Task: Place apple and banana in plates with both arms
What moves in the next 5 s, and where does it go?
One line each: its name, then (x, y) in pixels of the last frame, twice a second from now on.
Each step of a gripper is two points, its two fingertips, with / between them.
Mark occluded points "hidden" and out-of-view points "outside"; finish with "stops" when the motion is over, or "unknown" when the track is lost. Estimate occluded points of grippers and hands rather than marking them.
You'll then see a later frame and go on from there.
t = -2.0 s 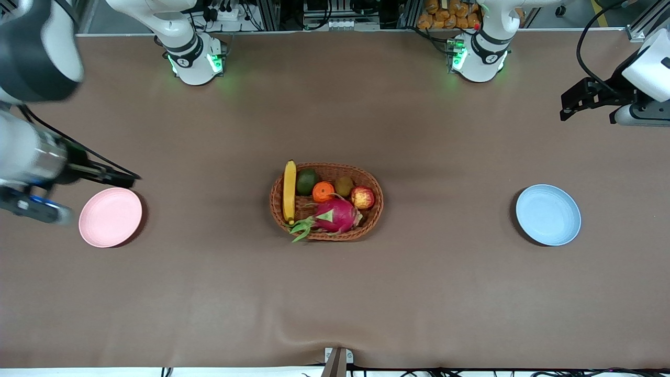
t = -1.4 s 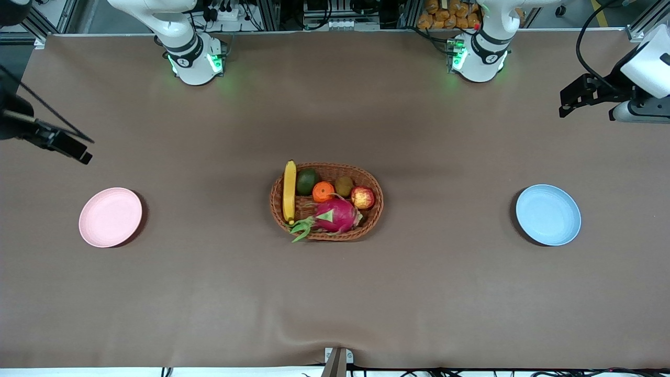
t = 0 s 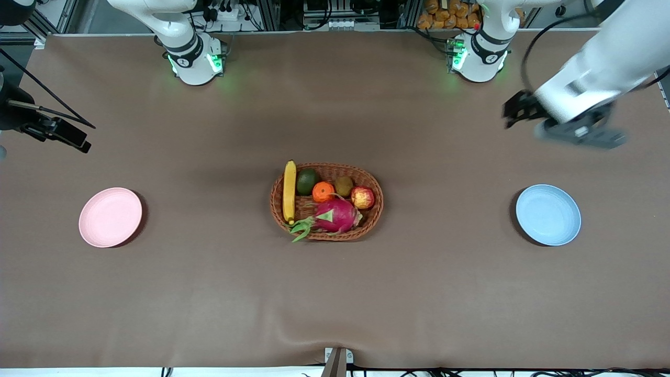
red apple: (362, 198) (362, 198) (362, 198) hidden hidden hidden hidden hidden hidden (473, 198) (532, 210)
robot's left gripper: (507, 127)/(550, 134) (422, 173)/(456, 183) (369, 186)/(401, 188) (349, 198)/(378, 193) (348, 198)/(375, 193) (350, 199)/(371, 196) (352, 199)/(369, 197) (353, 199)/(371, 196) (390, 195)/(410, 191) (474, 205)/(496, 202) (560, 213)/(582, 215)
robot's right gripper: (47, 139)/(86, 150) (49, 139)/(88, 150) (50, 139)/(89, 150) (52, 140)/(91, 150) (60, 142)/(102, 144) (59, 141)/(102, 142) (60, 141)/(102, 142) (58, 142)/(100, 143) (74, 145)/(115, 145) (120, 145)/(159, 146) (184, 164)/(220, 166)

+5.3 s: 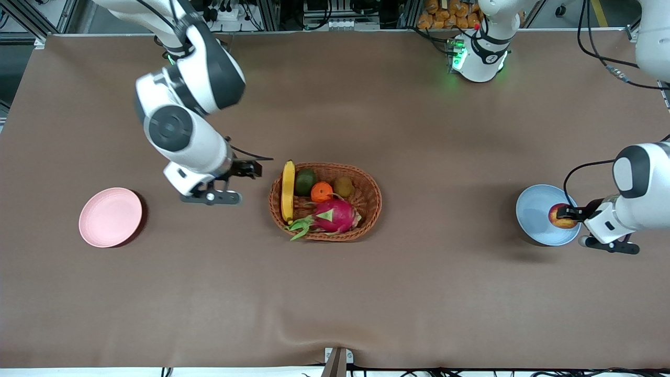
red apple: (562, 216) (551, 215) (550, 222) stops
yellow banana: (288, 192) (288, 192) (288, 192) (288, 192) (288, 192) (287, 192) (267, 192) (248, 192) (220, 195) (128, 210) (89, 208)
robot's left gripper: (560, 216)/(579, 219) (549, 215)/(565, 218) (548, 215)/(569, 218) (567, 203)/(597, 211) (545, 184)/(581, 192) (542, 151)/(585, 152) (555, 132)/(602, 132) (567, 111)/(616, 109) (557, 101)/(604, 99) (559, 99)/(605, 96) (562, 103)/(609, 100)
robot's right gripper: (218, 175)/(252, 176) (251, 187)/(280, 188) (269, 191)/(291, 192) (278, 190)/(298, 191) (278, 193)/(297, 194) (277, 194)/(295, 196) (280, 196)/(292, 198) (271, 194)/(283, 196) (213, 201)/(227, 201) (119, 215)/(133, 214) (84, 214)/(96, 211)

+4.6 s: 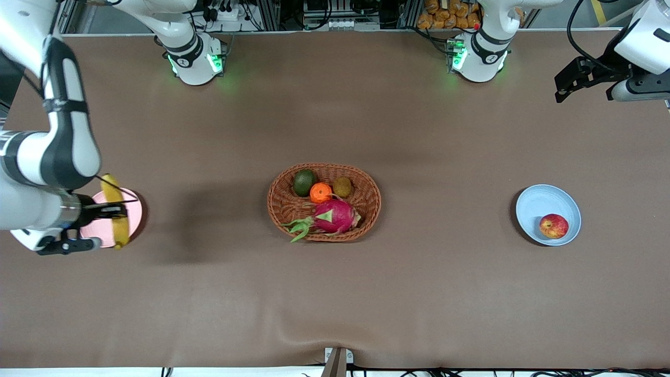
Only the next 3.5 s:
yellow banana: (116, 212) (88, 207) (98, 206) (109, 204) (118, 203) stops
robot's right gripper: (112, 216)/(125, 214) (82, 213)/(94, 210) (101, 211)/(112, 208) (104, 213)/(119, 209) (93, 219)/(120, 211) (88, 212)/(117, 207) (108, 193)/(140, 197) (63, 145)/(99, 152)

